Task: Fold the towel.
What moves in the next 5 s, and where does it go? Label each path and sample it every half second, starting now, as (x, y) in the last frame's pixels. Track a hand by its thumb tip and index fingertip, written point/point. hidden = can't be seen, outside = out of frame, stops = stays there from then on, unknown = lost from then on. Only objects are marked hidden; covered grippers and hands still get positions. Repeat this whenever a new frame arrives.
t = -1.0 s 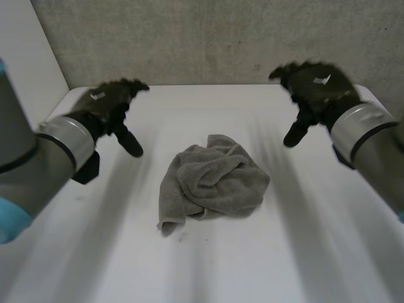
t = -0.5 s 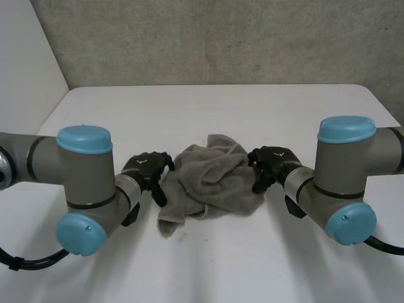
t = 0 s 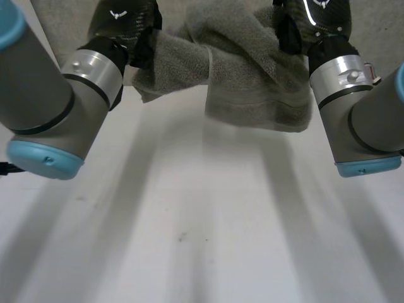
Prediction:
gray towel: (232, 68) (215, 199) (217, 208) (215, 206) (213, 204) (211, 202) (225, 212) (227, 201) (218, 134) (216, 128) (219, 162)
left hand: (149, 51)/(157, 29) (162, 242)/(177, 217) (174, 235)/(198, 178) (162, 195)/(183, 153) (166, 192)/(185, 156) (169, 189)/(188, 159) (180, 191)/(200, 160) (186, 181)/(204, 153) (157, 118)/(166, 99) (149, 123)/(155, 108) (154, 174)/(162, 159)
right hand: (284, 39)/(278, 19) (264, 161)/(256, 148) (275, 192)/(258, 146) (266, 226)/(250, 188) (244, 218)/(235, 180) (223, 210)/(220, 172) (274, 197)/(264, 175) (302, 173)/(289, 156) (306, 113)/(295, 98) (300, 139)/(287, 112) (288, 222)/(270, 175)

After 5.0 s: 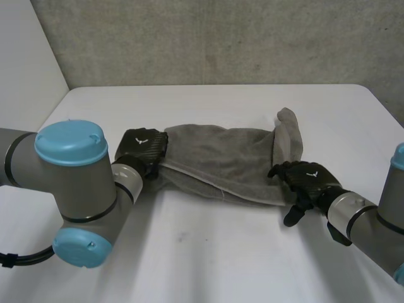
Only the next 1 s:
left hand: (154, 174)/(162, 159) (147, 183)/(154, 165) (140, 193)/(146, 172)
right hand: (288, 222)/(270, 175) (314, 201)/(301, 170) (339, 180)/(332, 165)

